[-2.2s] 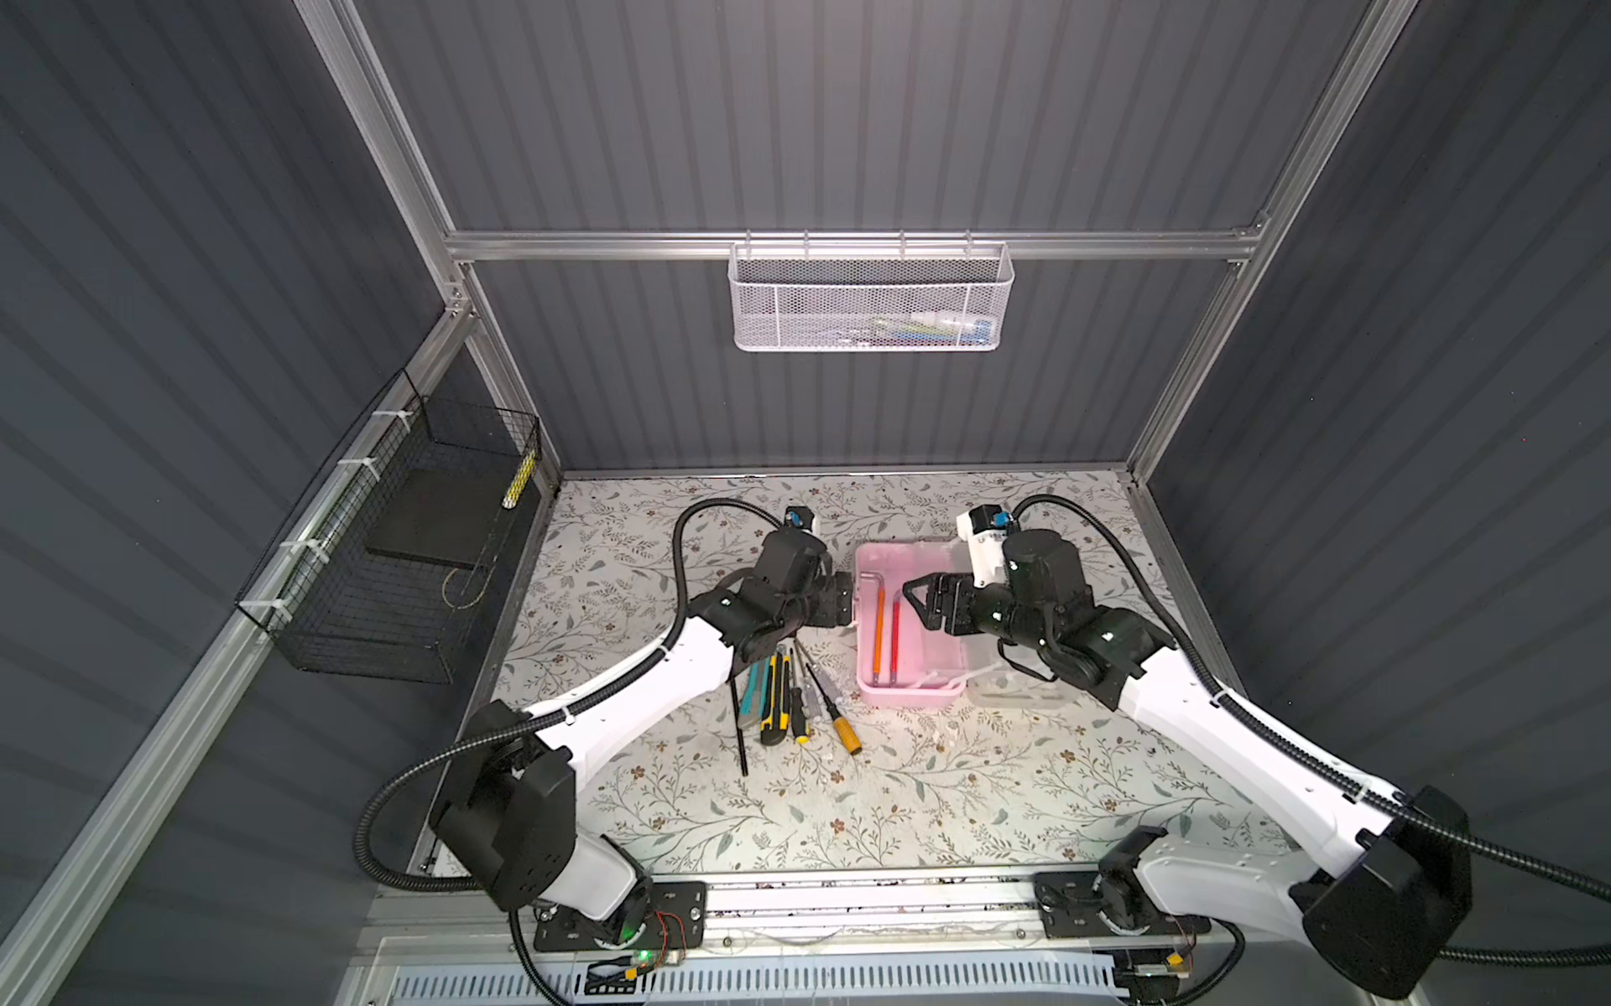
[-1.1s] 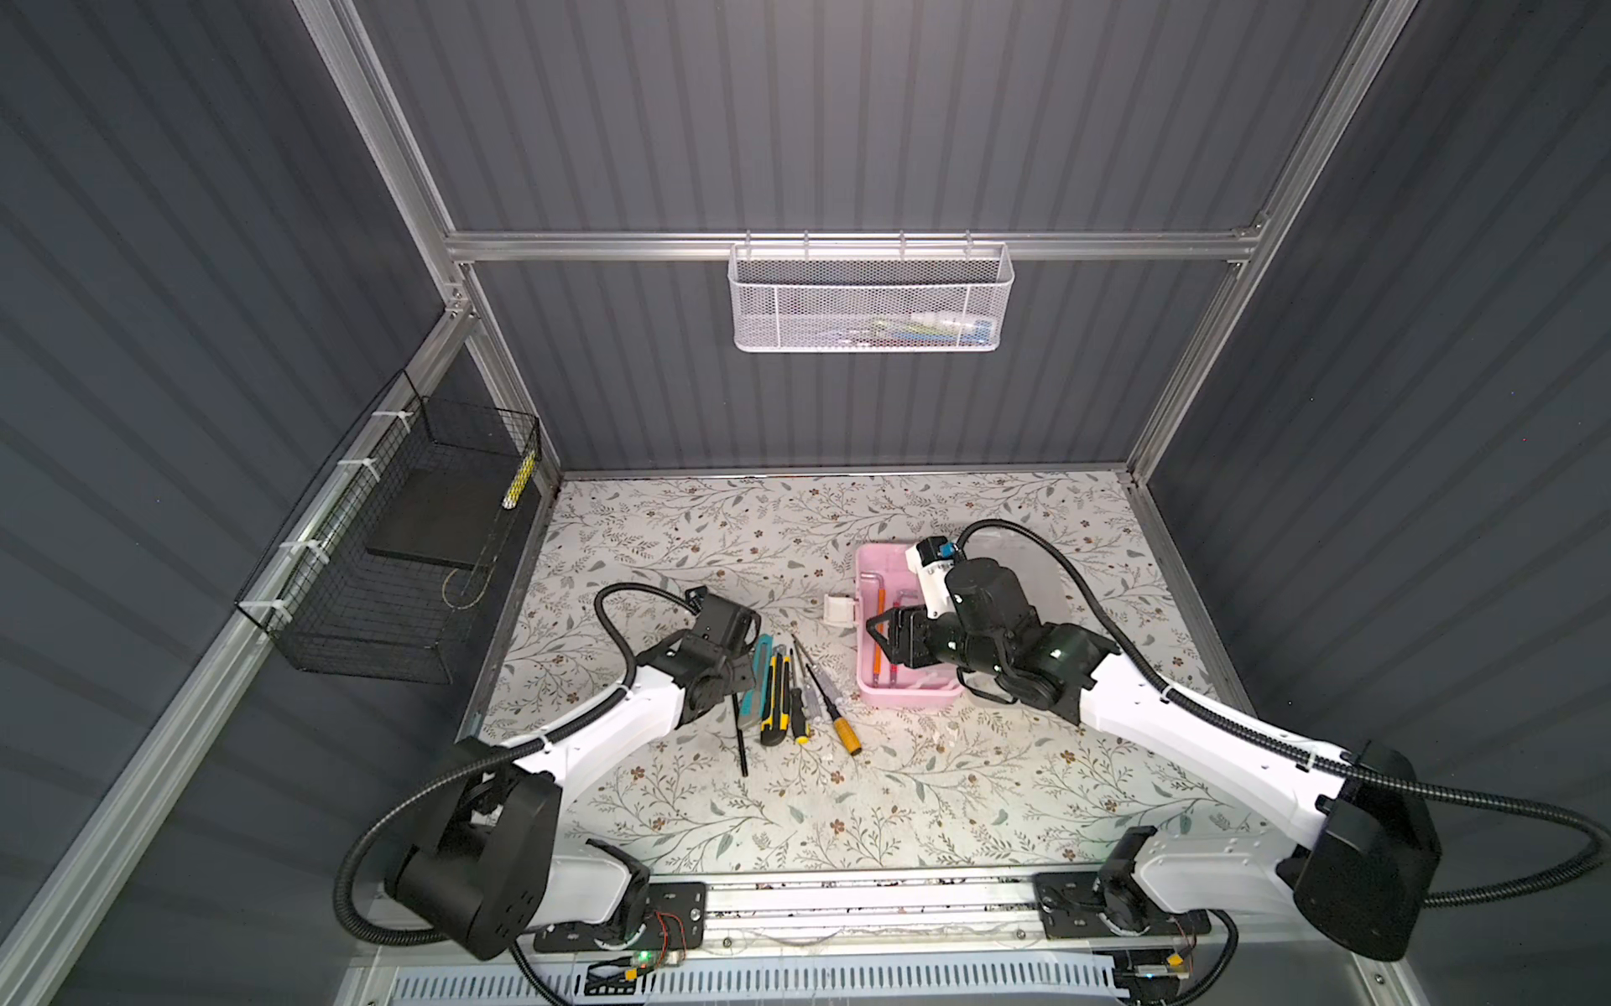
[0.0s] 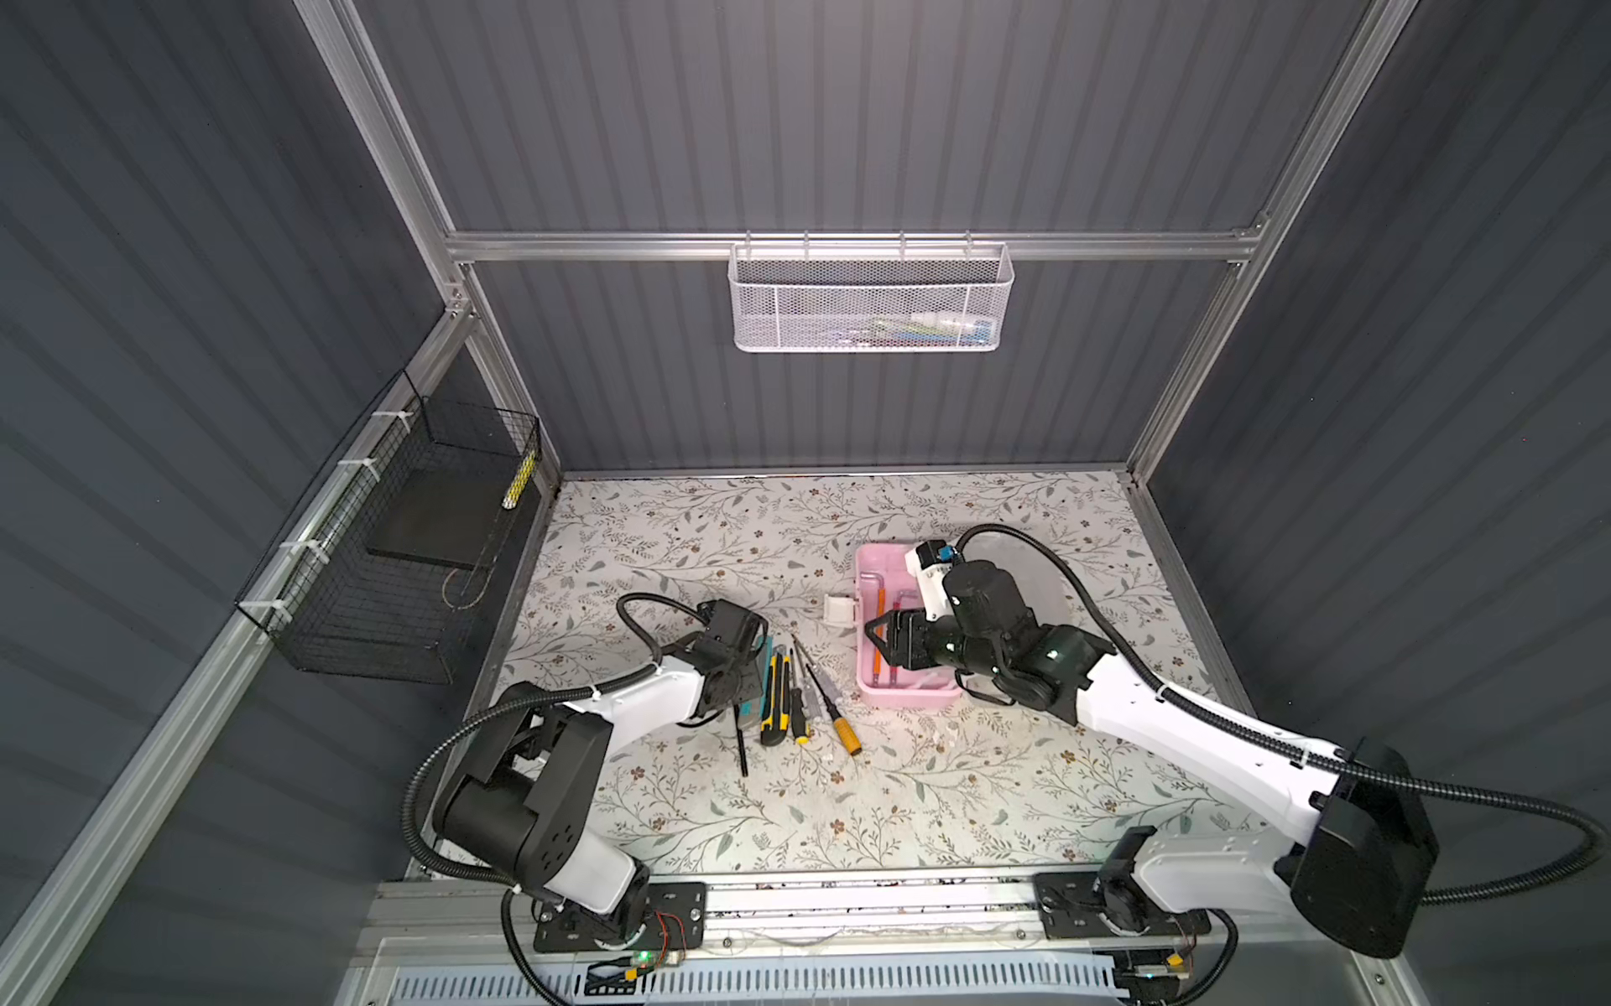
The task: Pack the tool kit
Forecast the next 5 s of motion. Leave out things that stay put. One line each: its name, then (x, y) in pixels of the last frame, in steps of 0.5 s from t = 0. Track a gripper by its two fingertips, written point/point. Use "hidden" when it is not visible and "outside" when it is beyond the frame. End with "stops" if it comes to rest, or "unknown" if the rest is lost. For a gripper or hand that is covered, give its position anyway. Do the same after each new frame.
black hex key: (738, 719) (738, 714) (754, 647) (824, 583) (880, 597) (895, 620) (892, 626) stops
left gripper: (725, 699)/(748, 694) (733, 694)/(740, 692) (749, 629)/(759, 627) (819, 572)/(829, 570) (875, 583)/(885, 581) (890, 604)/(901, 601) (887, 605)/(903, 601) (883, 605)/(903, 600) (875, 593)/(896, 588) (822, 628)/(842, 620) (760, 667)/(780, 661)
right gripper: (863, 626)/(886, 661) (861, 626)/(883, 661) (867, 617)/(889, 652) (901, 601)/(921, 637) (932, 590)/(950, 630) (933, 594)/(951, 634) (931, 596)/(949, 637) (929, 599)/(946, 639) (922, 599)/(942, 639) (892, 606)/(912, 645) (864, 641)/(887, 677)

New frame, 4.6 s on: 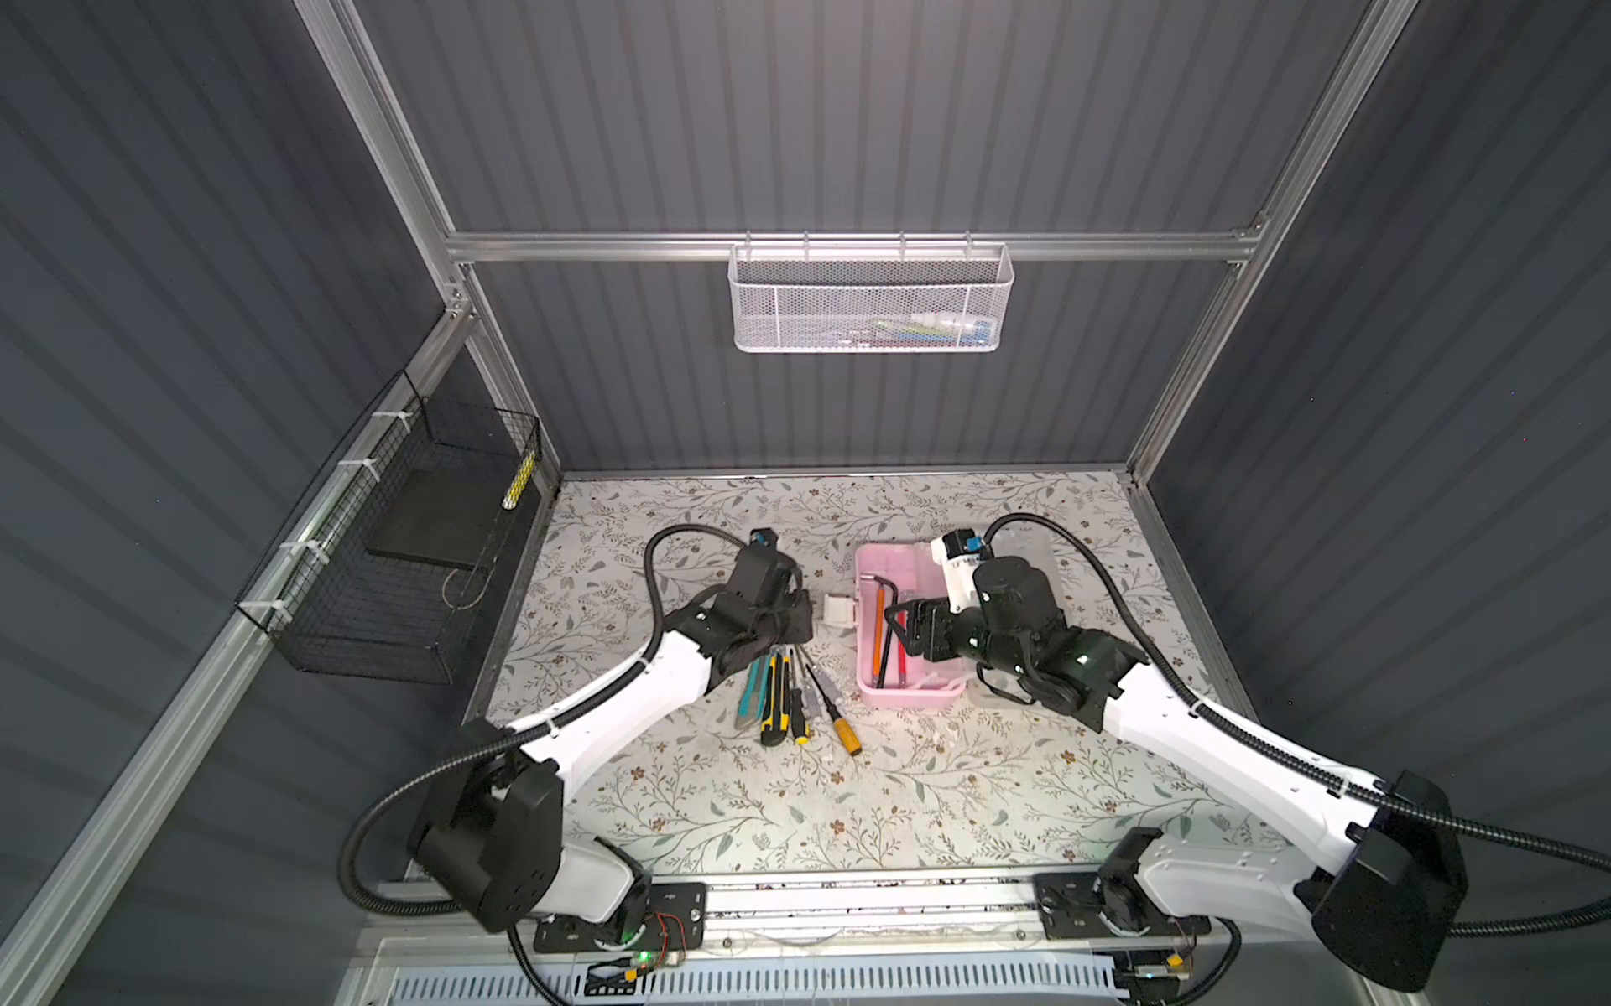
teal utility knife: (755, 682) (755, 682) (755, 682) (755, 682) (755, 682) (755, 682) (755, 682) (755, 682) (753, 682) (759, 659) (857, 609)
left gripper: (790, 639)/(810, 631) (755, 672)/(775, 667) (750, 683)/(773, 681) (745, 694)/(770, 694) (745, 694)/(770, 694) (744, 697)/(767, 697) (743, 699)/(765, 699) (745, 695)/(763, 695) (745, 692)/(761, 694) (749, 672)/(764, 674) (848, 618)/(863, 619)
right gripper: (886, 611)/(906, 649) (861, 646)/(883, 682) (860, 648)/(882, 683) (858, 649)/(881, 684) (856, 651)/(878, 684) (854, 650)/(877, 684) (853, 649)/(876, 684) (853, 647)/(876, 682) (857, 646)/(880, 680) (870, 638)/(891, 673) (921, 613)/(938, 653)

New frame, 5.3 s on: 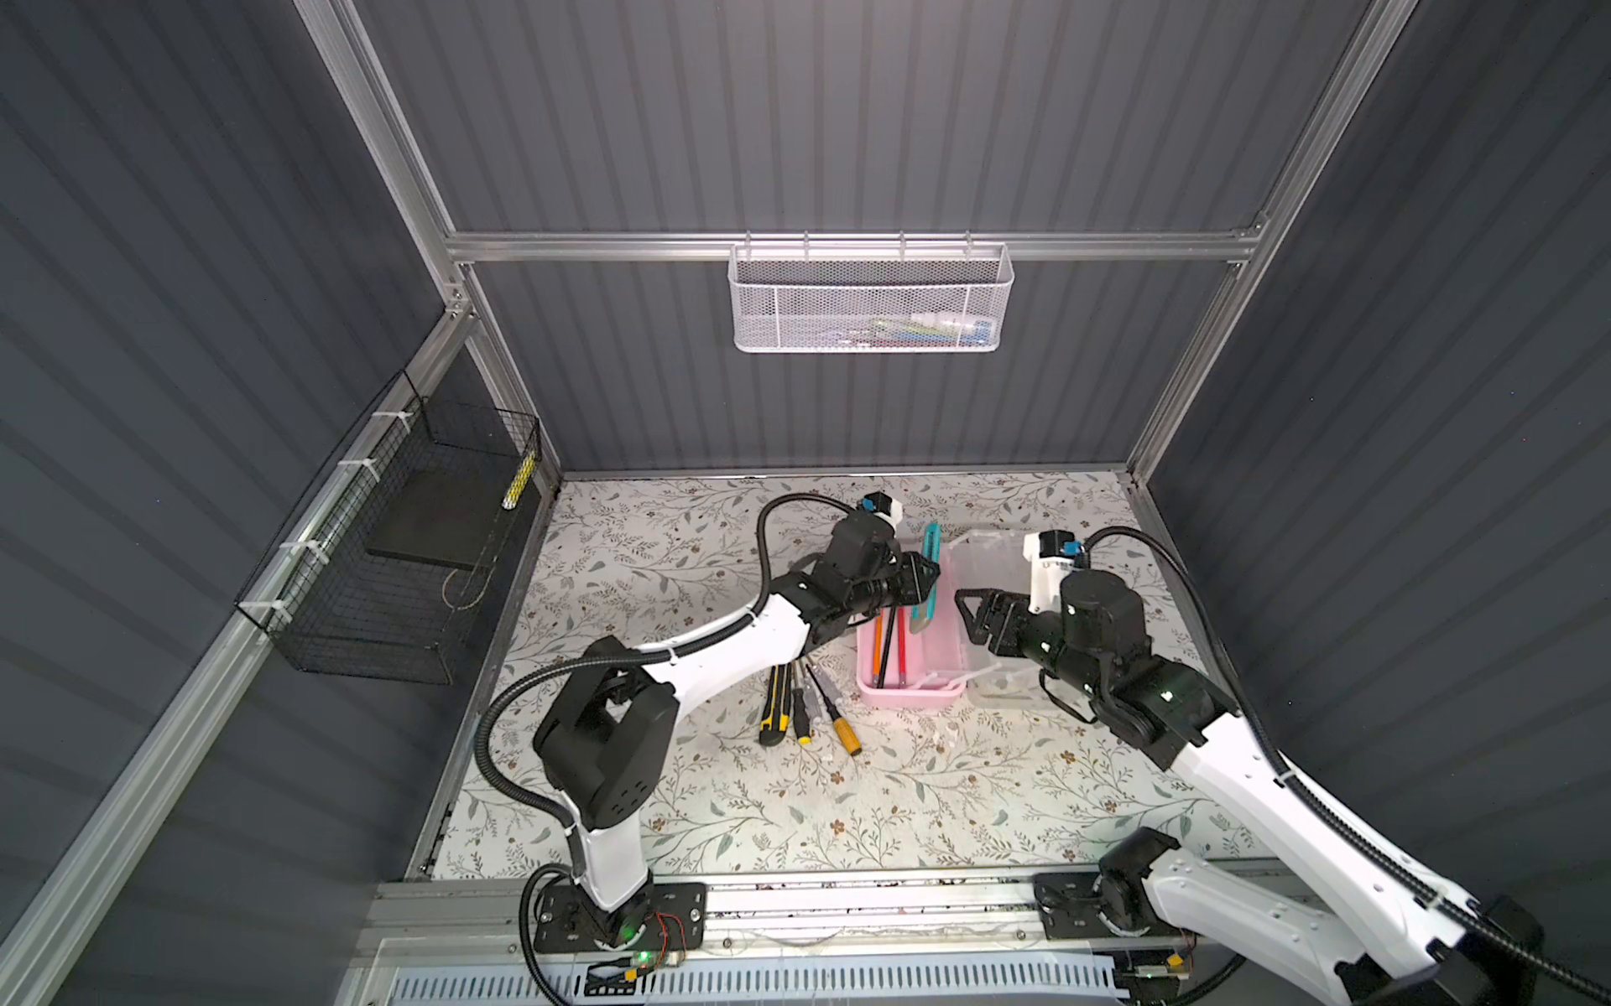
teal utility knife: (929, 576) (950, 589) (961, 595) (972, 599) hidden hidden hidden hidden hidden hidden (974, 599)
yellow and black utility knife: (775, 697) (775, 697) (775, 697) (775, 697) (775, 697) (775, 697) (775, 697) (775, 697) (775, 697) (790, 669) (815, 624)
left gripper: (921, 581)/(936, 581) (942, 592)/(958, 592) (950, 594)/(967, 592) (930, 602)/(950, 595) (841, 624)/(861, 619) (782, 681)/(805, 679) (767, 701)/(792, 701) (765, 708)/(790, 708) (767, 709)/(787, 709) (782, 683)/(800, 683) (805, 639)/(826, 639)
right gripper: (957, 596)/(972, 639) (970, 606)/(984, 647) (971, 614)/(987, 655) (958, 612)/(976, 652) (915, 597)/(935, 637) (884, 607)/(904, 644) (873, 611)/(893, 647) (871, 614)/(892, 651) (871, 620)/(894, 655) (888, 610)/(910, 647) (916, 591)/(936, 631)

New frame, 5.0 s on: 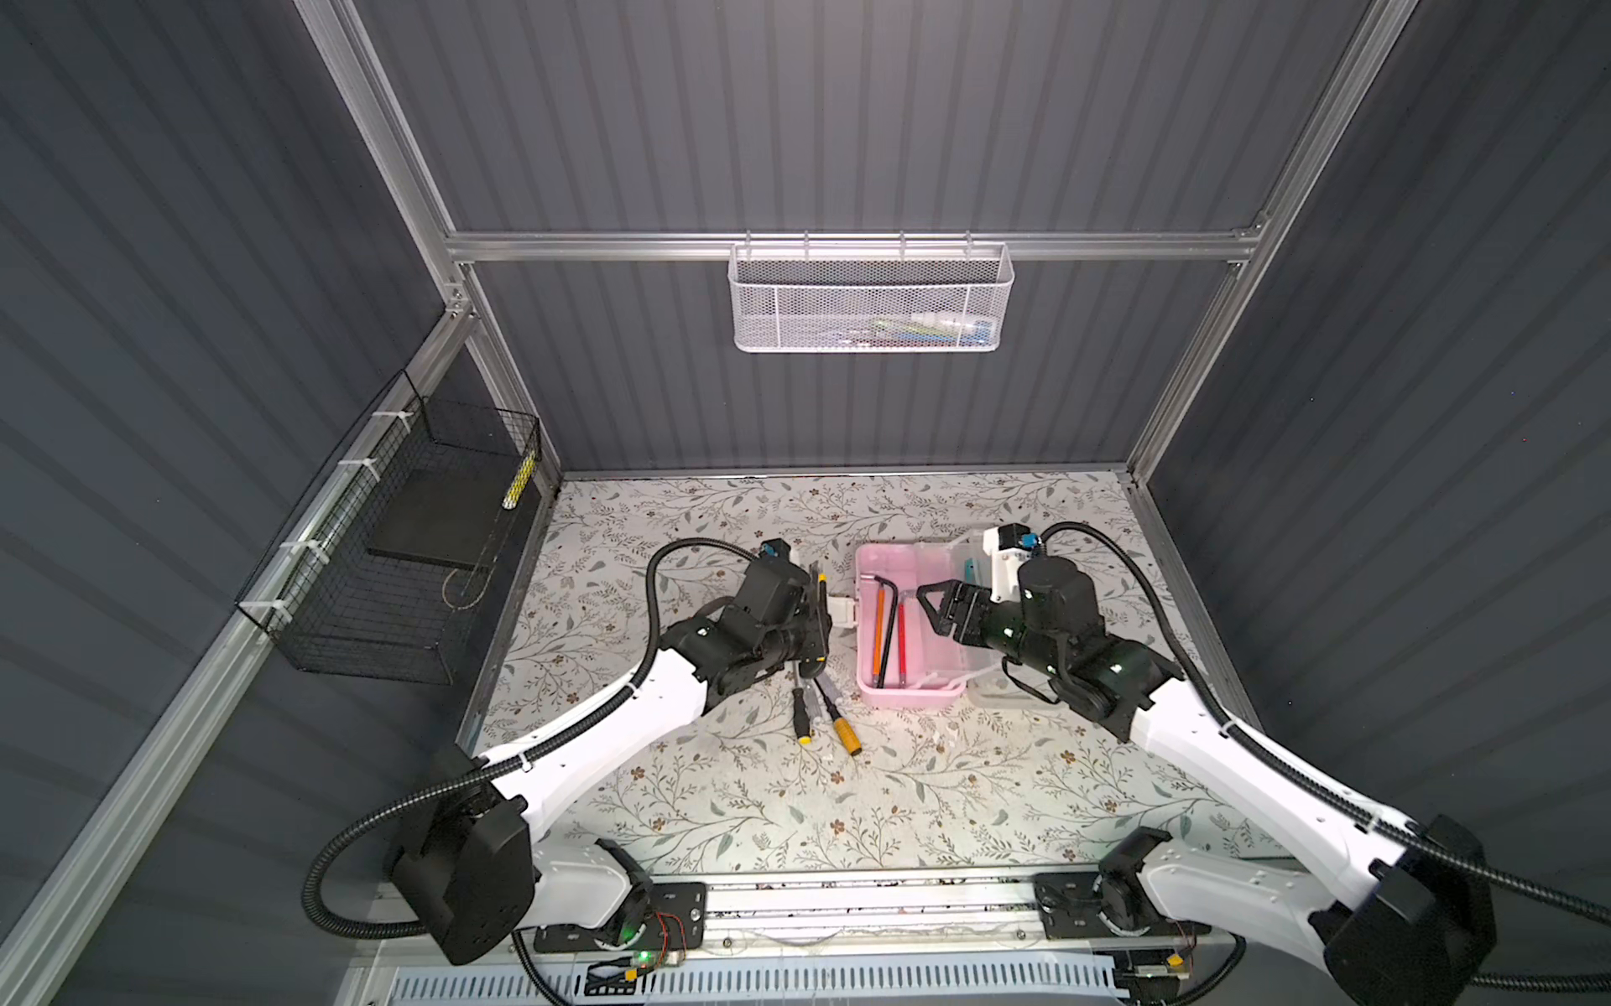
yellow and black utility knife: (815, 624) (915, 587) (940, 583) (945, 595) (949, 601) hidden (949, 601) stops
left gripper: (805, 639)/(826, 639) (905, 602)/(925, 599) (930, 595)/(950, 593) (935, 600)/(957, 597) (895, 612)/(921, 607) (790, 646)/(813, 641) (773, 692)/(793, 679) stops
right gripper: (916, 591)/(936, 631) (952, 584)/(969, 627) (961, 586)/(976, 629) (958, 589)/(974, 629) (928, 606)/(948, 645) (863, 644)/(889, 679) (831, 724)/(853, 752) (828, 728)/(853, 748) (828, 732)/(853, 740) stops

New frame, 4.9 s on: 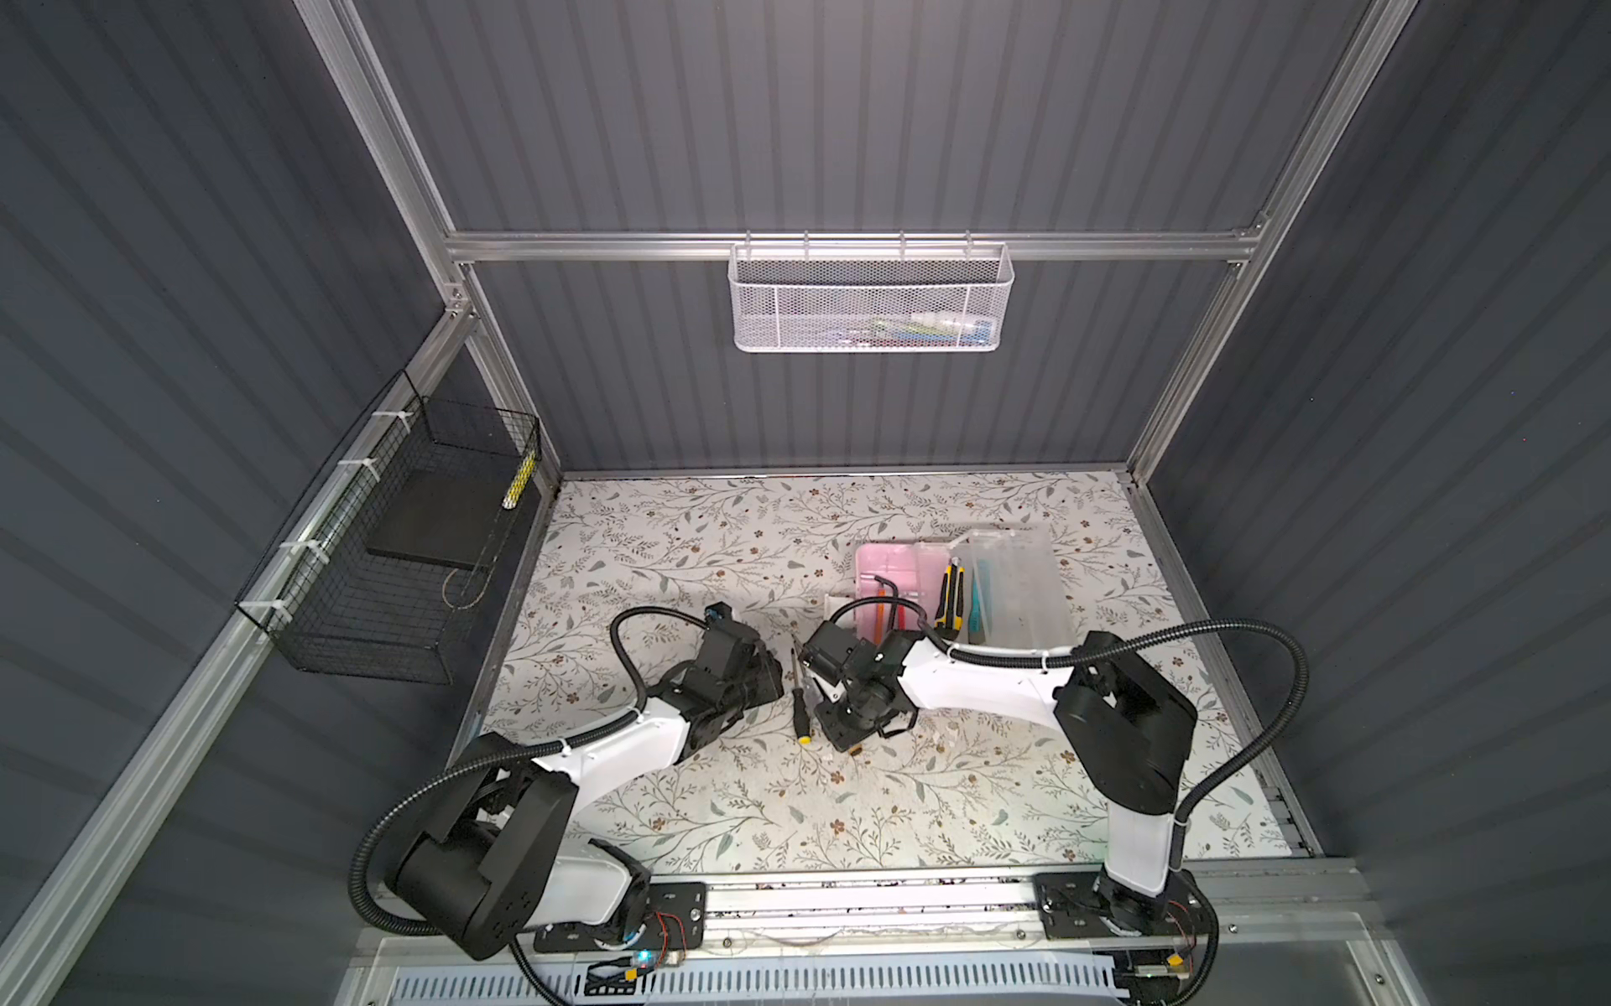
orange-handled screwdriver: (828, 699) (828, 699) (828, 697) (836, 683) (858, 657) (953, 613) (997, 599) stops
right gripper: (831, 734)/(853, 729) (834, 734)/(851, 727) (837, 733)/(852, 725) (845, 721)/(860, 714) (863, 697)/(879, 690) (951, 653)/(966, 649) (992, 634)/(1007, 631) (989, 634)/(1012, 631) (894, 621)/(916, 619) (829, 650)/(852, 646) (803, 674)/(826, 666)

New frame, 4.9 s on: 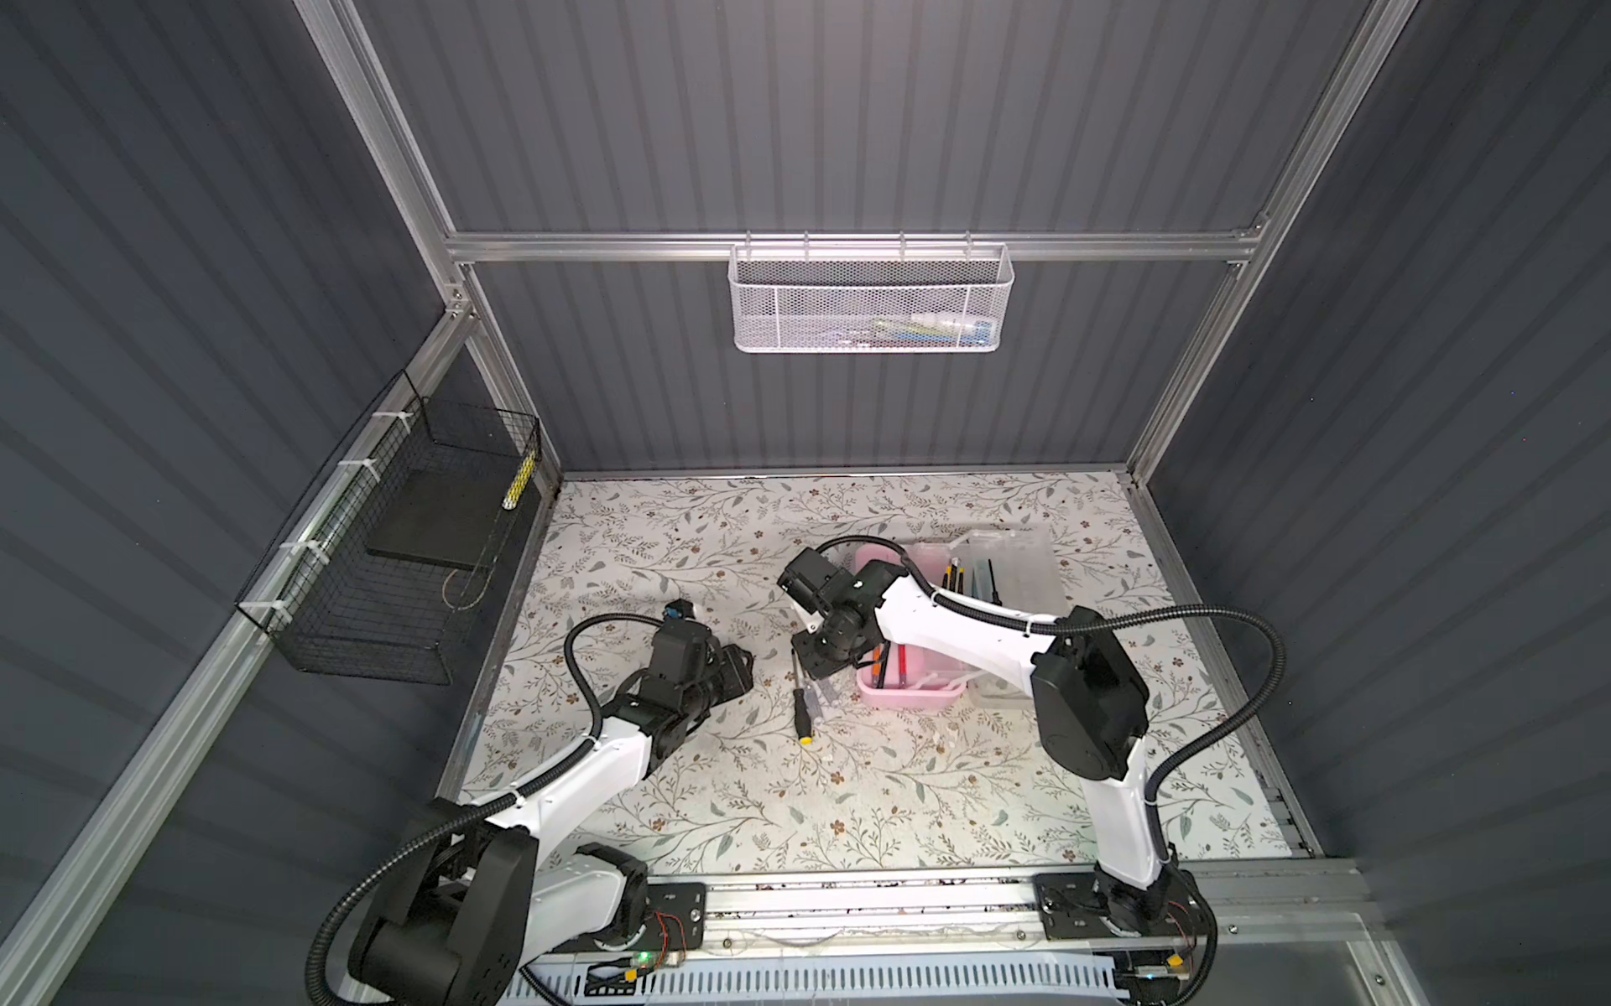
right gripper: (803, 672)/(826, 664) (803, 682)/(826, 674) (801, 684)/(823, 679) (798, 684)/(821, 679) (803, 684)/(815, 679) (808, 678)/(820, 672) (830, 654)/(843, 649) (966, 629)/(978, 626) (1002, 626)/(1015, 623) (1000, 624)/(1019, 622) (937, 620)/(957, 616)

